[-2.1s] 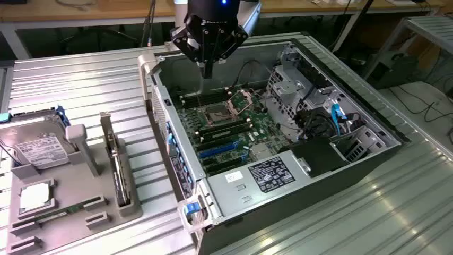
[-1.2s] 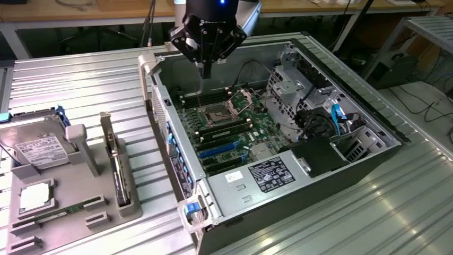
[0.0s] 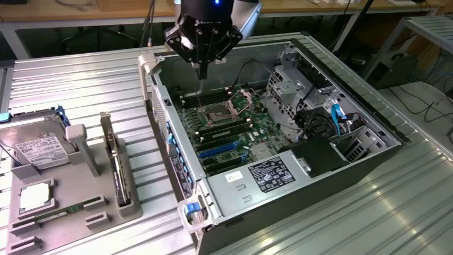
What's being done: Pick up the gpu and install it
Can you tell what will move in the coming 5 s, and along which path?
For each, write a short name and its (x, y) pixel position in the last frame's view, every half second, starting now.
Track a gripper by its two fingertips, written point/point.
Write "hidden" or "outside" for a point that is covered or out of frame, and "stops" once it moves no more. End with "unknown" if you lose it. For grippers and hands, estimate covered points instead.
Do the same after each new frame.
gripper: (202, 76)/(201, 76) (200, 76)/(200, 76) (198, 76)/(198, 76) (197, 77)/(197, 77) (196, 77)/(196, 77) (195, 77)/(195, 77) (194, 77)/(193, 77) (192, 77)/(192, 77) (190, 78)/(190, 78) (189, 78)/(188, 78) (187, 78)/(186, 78)

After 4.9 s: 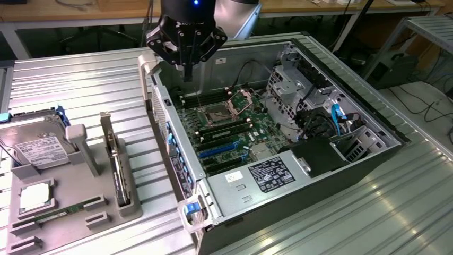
gripper: (187, 78)/(187, 78) (184, 79)/(184, 79) (182, 79)/(181, 79) (179, 80)/(179, 80) (177, 80)/(177, 80) (174, 80)/(174, 80) (172, 81)/(171, 81) (168, 81)/(168, 81) (165, 82)/(164, 82) (161, 83)/(161, 83) (157, 83)/(157, 83)

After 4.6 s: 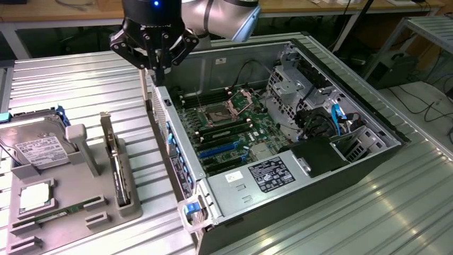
gripper: (160, 83)/(160, 83) (156, 83)/(156, 83) (152, 84)/(152, 84) (149, 85)/(148, 85) (144, 86)/(143, 86) (139, 87)/(138, 87) (134, 88)/(134, 88) (128, 89)/(127, 89) (122, 90)/(121, 90) (116, 91)/(116, 91) (113, 93)/(112, 93)

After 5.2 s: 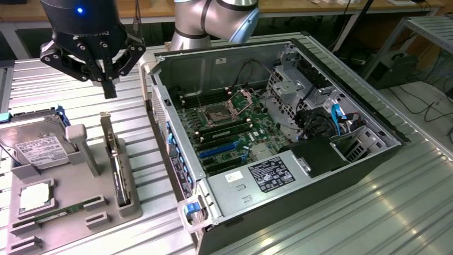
gripper: (111, 94)/(111, 94) (108, 97)/(108, 97) (106, 99)/(106, 99) (105, 101)/(104, 101) (103, 104)/(103, 104) (103, 104)/(102, 104) (103, 104)/(102, 104) (103, 104)/(102, 104) (109, 103)/(95, 106) (116, 101)/(87, 106) (120, 103)/(84, 110)

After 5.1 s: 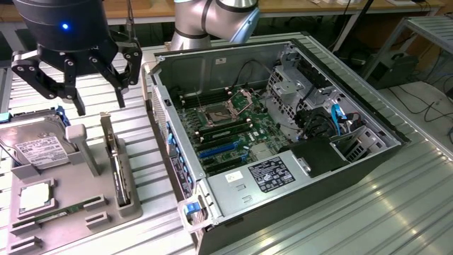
gripper: (120, 104)/(85, 111) (121, 109)/(86, 116) (122, 112)/(87, 120) (122, 115)/(88, 124) (123, 118)/(89, 127) (124, 122)/(90, 131) (125, 124)/(91, 133) (126, 127)/(92, 136) (127, 132)/(93, 141) (128, 137)/(95, 147) (129, 141)/(96, 151)

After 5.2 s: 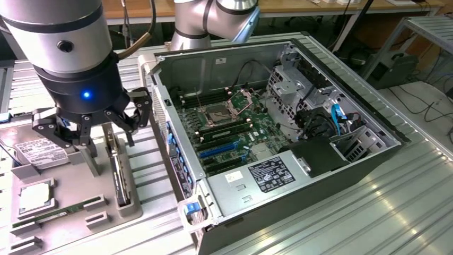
gripper: (130, 143)/(96, 153) (130, 145)/(97, 155) (130, 144)/(98, 154) (129, 144)/(98, 153) (128, 145)/(96, 155) (128, 148)/(97, 157) (128, 150)/(98, 159) (129, 153)/(98, 162) (129, 155)/(99, 164) (130, 157)/(100, 166) (130, 159)/(101, 169)

